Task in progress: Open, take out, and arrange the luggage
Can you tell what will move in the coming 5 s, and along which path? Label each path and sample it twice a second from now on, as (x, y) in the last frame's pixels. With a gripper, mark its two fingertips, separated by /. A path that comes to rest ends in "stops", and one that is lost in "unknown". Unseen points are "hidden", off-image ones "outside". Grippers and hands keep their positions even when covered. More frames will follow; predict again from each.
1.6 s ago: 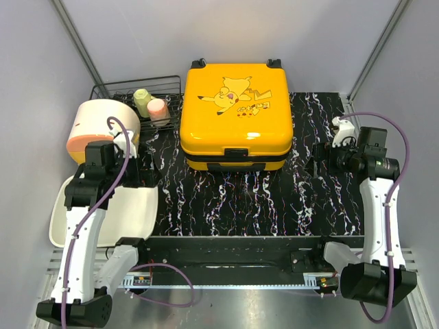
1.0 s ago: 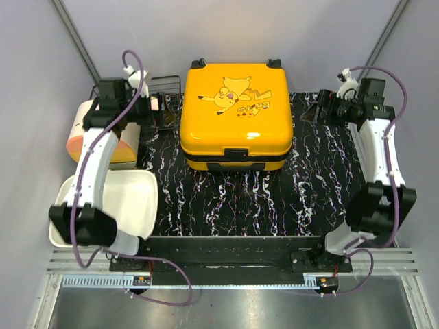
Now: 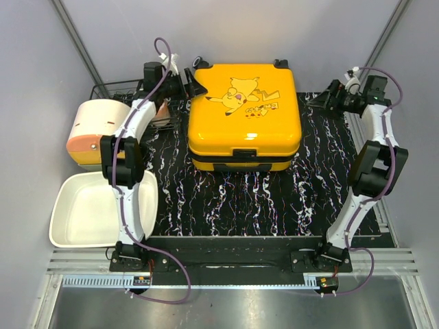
yellow Pikachu suitcase: (244, 115) (251, 124) (250, 131) (240, 136) (242, 137) (238, 135) (234, 134) (234, 134) (235, 133) (236, 131) (237, 129)
robot's left gripper: (196, 94)/(208, 92) (213, 103)/(226, 103) (178, 119)/(192, 119) (196, 104)/(208, 104) (189, 106)/(202, 105) (165, 163)/(179, 156) (172, 178)/(183, 170) (183, 176)/(193, 170) (190, 164)/(190, 163) stops
robot's right gripper: (307, 104)/(316, 112) (311, 117)/(320, 124) (274, 162)/(282, 165) (273, 175)/(284, 169) (276, 185)/(287, 174) (256, 190)/(264, 176) (254, 181)/(266, 166) (275, 168)/(295, 158) (300, 169)/(320, 162) (298, 165)/(308, 158) (297, 154)/(304, 149)

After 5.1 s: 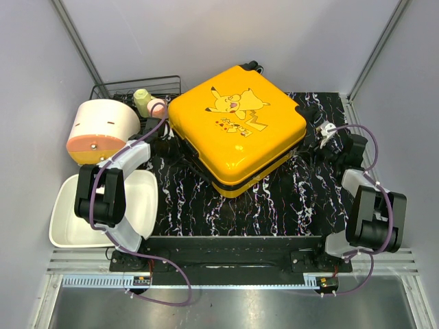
yellow Pikachu suitcase: (237, 129) (237, 129) (237, 129) (237, 129) (240, 127) (246, 125) (249, 125) (251, 126) (255, 123) (261, 117) (262, 113)
robot's left gripper: (189, 164)/(191, 163) (189, 164)/(191, 163) (189, 164)/(191, 163) (188, 164)/(190, 162) (187, 160)/(189, 158) (191, 147)/(195, 146) (191, 157)/(199, 153) (198, 153)/(198, 153) (197, 151)/(199, 150) (203, 141)/(206, 140) (206, 138)/(209, 137)
robot's right gripper: (297, 152)/(303, 147) (293, 150)/(298, 145) (292, 153)/(296, 149) (296, 150)/(296, 150) (306, 141)/(306, 141) (308, 154)/(308, 154) (305, 161)/(305, 161) (308, 162)/(308, 162) (320, 150)/(320, 150) (324, 134)/(324, 134) (316, 120)/(316, 120)

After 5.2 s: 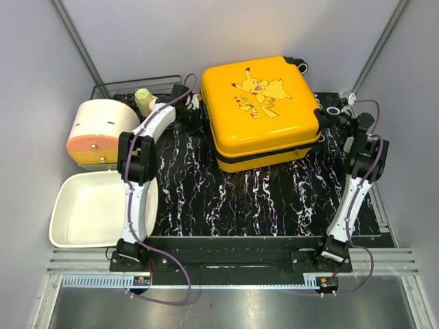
yellow Pikachu suitcase: (262, 113) (263, 113) (263, 113) (263, 114) (252, 124) (258, 122) (262, 120) (256, 123) (252, 125) (252, 125) (251, 119)
robot's left gripper: (206, 138)/(209, 137) (194, 138)/(210, 134) (184, 130)/(201, 127) (183, 146)/(199, 142) (184, 159)/(197, 153) (202, 138)/(213, 132) (204, 134)/(218, 132) (173, 120)/(188, 130) (215, 158)/(214, 185) (229, 162)/(222, 189) (234, 159)/(227, 184)
robot's right gripper: (311, 111)/(311, 111) (316, 110)/(323, 107) (320, 119)/(329, 122) (312, 134)/(316, 139) (293, 169)/(294, 171) (298, 159)/(300, 161) (295, 155)/(300, 153) (256, 170)/(261, 164) (277, 168)/(284, 164) (277, 166)/(290, 162) (279, 151)/(290, 148)

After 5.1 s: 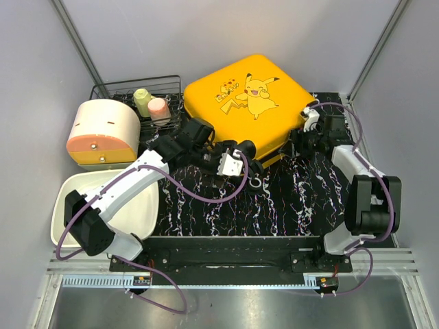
robot's left gripper: (234, 158)/(228, 184) (234, 159)/(228, 184) (234, 159)/(228, 184) (235, 157)/(230, 182) (248, 157)/(239, 179) (247, 159)/(238, 181) (248, 157)/(240, 180) (257, 160)/(248, 176) (254, 161)/(246, 173) (241, 163)/(233, 174) (240, 164)/(231, 174)
robot's right gripper: (281, 150)/(292, 146) (284, 156)/(294, 151) (278, 162)/(285, 158) (280, 157)/(280, 157) (283, 156)/(283, 156) (281, 156)/(281, 155) (282, 156)/(282, 156) (287, 154)/(287, 154) (300, 148)/(300, 148) (316, 141)/(316, 141) (315, 122)/(315, 122)

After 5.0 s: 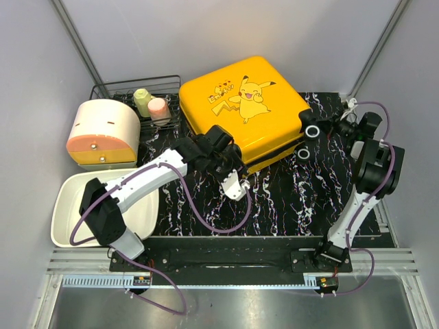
yellow Pikachu suitcase: (247, 120) (247, 120) (247, 120) (247, 120) (247, 120) (247, 120) (248, 122) (251, 125) (261, 136) (267, 136) (274, 134)
robot's left gripper: (240, 164)/(231, 174) (241, 165)/(232, 174) (242, 165)/(226, 183) (220, 138)/(222, 165) (168, 127)/(190, 135) (170, 140)/(188, 139) (173, 146)/(191, 143) (175, 142)/(191, 137) (190, 132)/(203, 126) (215, 112)/(224, 109) (223, 102)/(234, 101)
robot's right gripper: (314, 121)/(314, 121) (298, 104)/(298, 104) (286, 95)/(291, 92) (335, 92)/(352, 90) (321, 115)/(340, 109) (306, 133)/(324, 125) (311, 136)/(319, 132) (313, 146)/(322, 141) (307, 173)/(326, 161) (346, 150)/(366, 142) (336, 170)/(345, 159)

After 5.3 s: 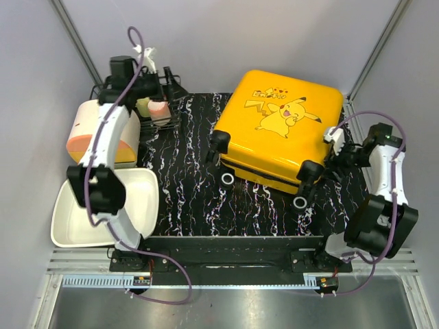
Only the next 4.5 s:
yellow Pikachu suitcase: (279, 133) (258, 130) (256, 129) (256, 129) (256, 129) (256, 129) (255, 133) (249, 142) (241, 136) (239, 135)
robot's left gripper: (174, 93)/(189, 93) (180, 128)/(195, 133) (203, 159)/(214, 175) (210, 168)/(221, 185) (217, 170)/(227, 188) (231, 178)/(241, 191) (223, 181)/(228, 192) (199, 181)/(203, 193) stops
robot's right gripper: (320, 175)/(327, 163) (268, 178)/(275, 167) (291, 170)/(303, 162) (298, 169)/(309, 164) (299, 161)/(299, 161) (302, 160)/(302, 160) (303, 168)/(303, 168) (314, 175)/(314, 175) (310, 157)/(310, 157) (310, 140)/(310, 140)

